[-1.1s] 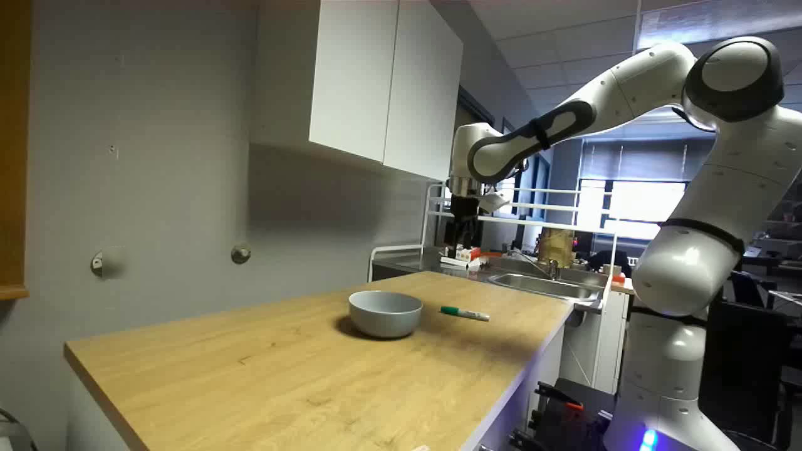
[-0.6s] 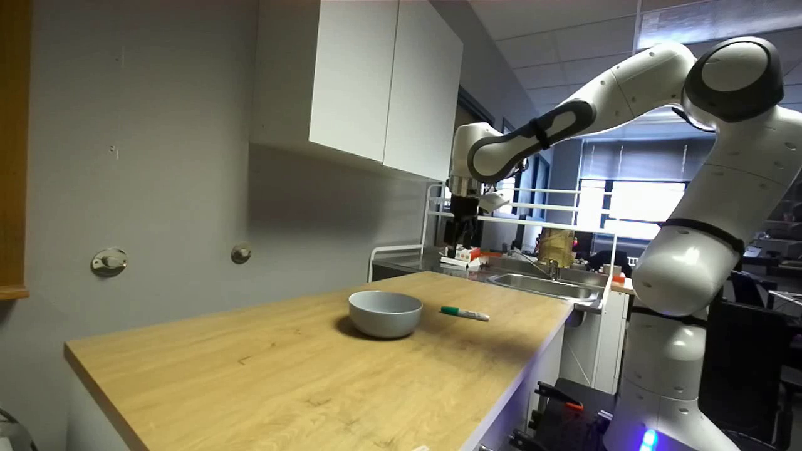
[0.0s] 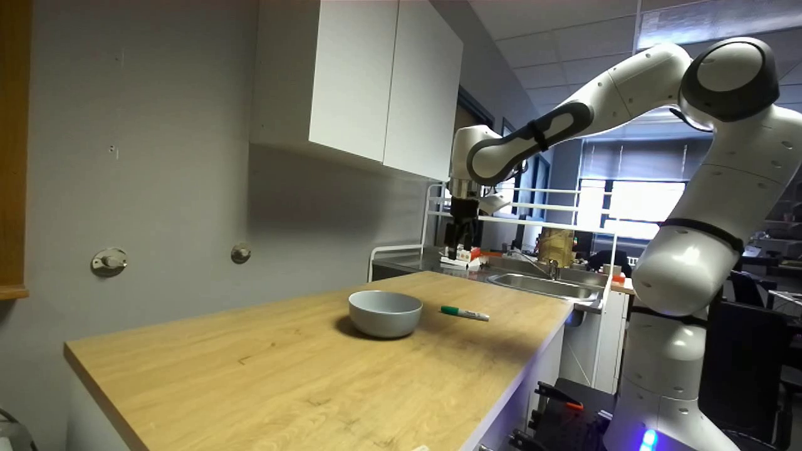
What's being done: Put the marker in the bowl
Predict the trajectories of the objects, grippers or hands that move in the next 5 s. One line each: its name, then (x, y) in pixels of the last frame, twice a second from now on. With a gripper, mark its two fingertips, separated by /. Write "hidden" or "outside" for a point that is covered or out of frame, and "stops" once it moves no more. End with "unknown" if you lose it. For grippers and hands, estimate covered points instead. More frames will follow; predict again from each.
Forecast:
green-capped marker: (465, 313) (465, 313) (465, 313) (465, 313) (461, 310) (449, 297) (435, 285) (414, 284) (394, 283) (383, 282) hidden
gripper: (466, 249)/(453, 258) (468, 267)/(454, 276) (464, 290)/(453, 298) (463, 305)/(454, 313) (462, 308)/(458, 312) (457, 305)/(454, 307) (430, 276)/(425, 279) (409, 262)/(403, 264) (388, 260)/(382, 262) (383, 287)/(374, 290) (391, 290)/(370, 300)

